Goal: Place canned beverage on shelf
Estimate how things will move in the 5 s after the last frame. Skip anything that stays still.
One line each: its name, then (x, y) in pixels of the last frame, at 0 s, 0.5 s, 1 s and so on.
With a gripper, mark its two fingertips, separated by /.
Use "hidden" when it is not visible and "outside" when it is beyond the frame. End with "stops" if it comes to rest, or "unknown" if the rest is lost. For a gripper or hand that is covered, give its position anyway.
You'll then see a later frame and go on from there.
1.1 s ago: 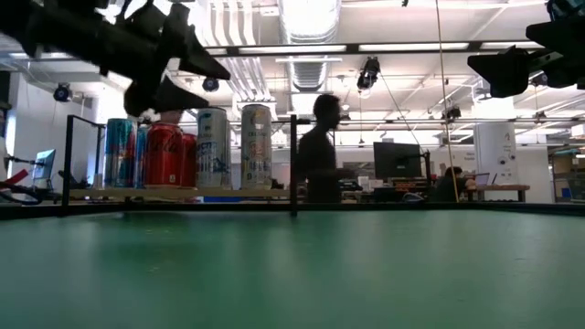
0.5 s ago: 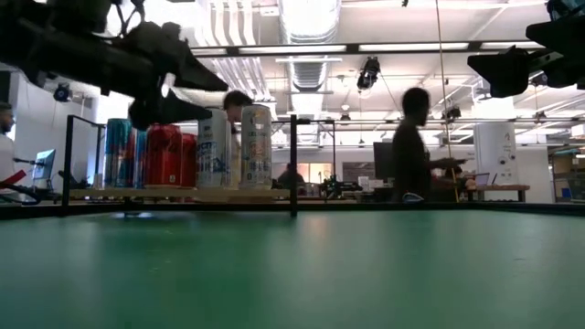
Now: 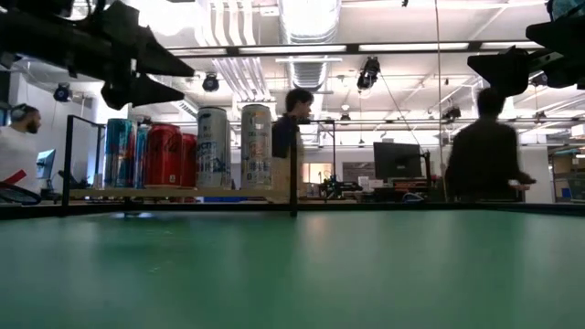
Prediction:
robot's left gripper: (185, 96)/(195, 76) (158, 102)/(162, 75) (149, 105)/(153, 83) stops

